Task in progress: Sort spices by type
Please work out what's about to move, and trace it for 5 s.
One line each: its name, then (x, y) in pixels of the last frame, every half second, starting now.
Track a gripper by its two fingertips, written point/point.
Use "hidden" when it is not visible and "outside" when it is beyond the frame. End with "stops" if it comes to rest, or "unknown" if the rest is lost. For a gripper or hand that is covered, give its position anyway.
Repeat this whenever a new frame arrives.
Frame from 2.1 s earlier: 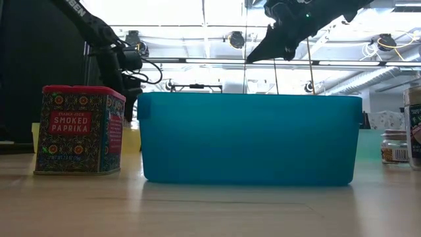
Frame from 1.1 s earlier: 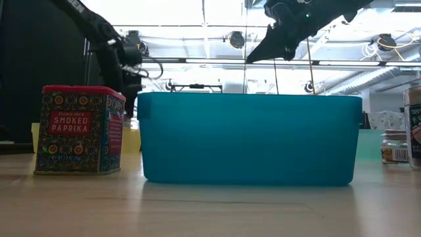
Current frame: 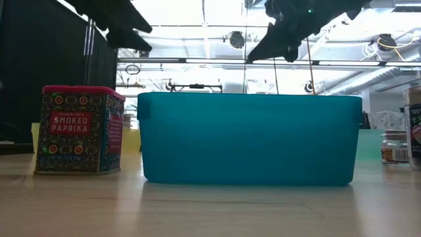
red-capped spice jar: hidden hidden hidden hidden hidden hidden hidden (253, 96) (279, 98) (305, 100) hidden
robot's left gripper: (150, 51)/(150, 34) (149, 42)/(152, 34) (135, 40)/(144, 46) (114, 46)/(124, 54) (112, 44)/(123, 51) stops
robot's right gripper: (248, 58)/(248, 58) (264, 57)/(264, 57) (252, 68)/(252, 68) (247, 79)/(255, 81) (232, 105)/(254, 110) (231, 124)/(252, 125) (235, 131)/(250, 132) (237, 100)/(251, 103) (277, 75)/(289, 77) (303, 99)/(315, 98) (308, 121)/(319, 120)

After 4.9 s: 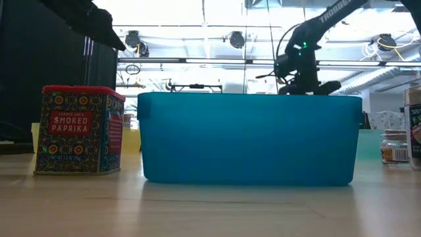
robot's left gripper: (113, 44)/(123, 50) (113, 44)/(123, 50) (113, 44)/(123, 50) (112, 44)/(123, 50) (112, 44)/(124, 50) (113, 44)/(124, 50) (113, 44)/(125, 49) (115, 44)/(127, 48) (117, 42)/(128, 47) (127, 26)/(138, 31) (127, 27)/(130, 32)
robot's right gripper: (307, 118)/(318, 117) (308, 133)/(319, 132) (306, 133)/(317, 133) (305, 133)/(319, 133) (305, 133)/(319, 133) (300, 119)/(314, 120) (282, 75)/(294, 80) (274, 35)/(285, 51) outside outside outside

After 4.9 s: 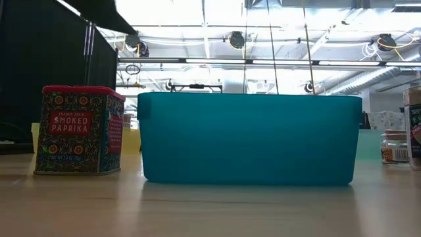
small glass jar with brown label: hidden hidden hidden hidden hidden hidden hidden hidden (344, 30) (279, 61) hidden
robot's left gripper: (127, 27)/(134, 34) (127, 18)/(127, 19) stops
robot's right gripper: outside outside outside outside outside outside outside outside (336, 20)/(352, 31) (275, 53)/(285, 60) (259, 87)/(266, 91)

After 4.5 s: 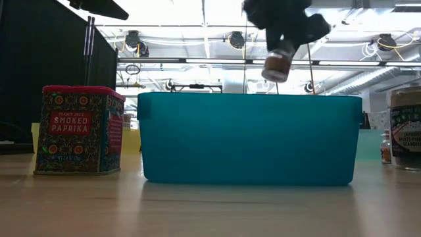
robot's right gripper: (275, 53)/(285, 60) (259, 87)/(266, 91) (254, 118)/(259, 119) (243, 119)/(250, 121) (244, 117)/(251, 121) (243, 107)/(252, 110) (254, 97)/(253, 99) (251, 126)/(251, 126) (251, 127)/(251, 127) (216, 54)/(216, 54) (195, 29)/(195, 29)

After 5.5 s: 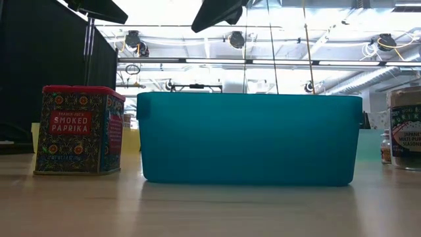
robot's left gripper: (125, 23)/(127, 20) (125, 22)/(127, 20) (125, 22)/(127, 19) (127, 20)/(128, 12) (143, 22)/(138, 6) (148, 4)/outside (148, 15)/outside (144, 26)/(155, 4) stops
robot's right gripper: (195, 29)/(195, 29) (207, 27)/(207, 27) (247, 36)/(247, 36) outside outside outside (273, 6)/(273, 6) (331, 26)/(331, 26) outside (415, 66)/outside (418, 89)/outside

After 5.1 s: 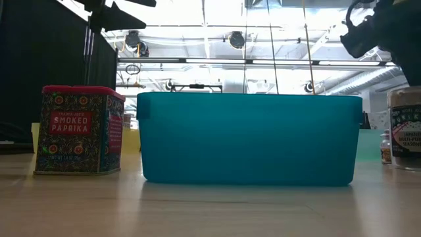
furikake seasoning jar: (408, 128) (408, 128) (408, 128) (408, 128) (408, 128) (382, 113) (317, 75) (252, 36) (219, 21) (211, 22) (210, 22)
robot's left gripper: (146, 26)/(155, 6) (145, 28)/(155, 8) (145, 28)/(155, 8) (145, 29)/(154, 10) (144, 30)/(154, 12) (144, 30)/(154, 12) (148, 27)/(152, 6) (160, 11)/outside (181, 15)/(182, 4) (199, 39)/(203, 31) (200, 38)/(204, 31)
robot's right gripper: (418, 90)/outside (410, 74)/(419, 83) (394, 75)/(402, 85) (390, 73)/(404, 86) (404, 89)/(418, 98) (405, 113)/outside (365, 49)/(380, 59) outside/(257, 9) (215, 4)/(223, 20) (212, 1)/(220, 18) outside/(219, 16)

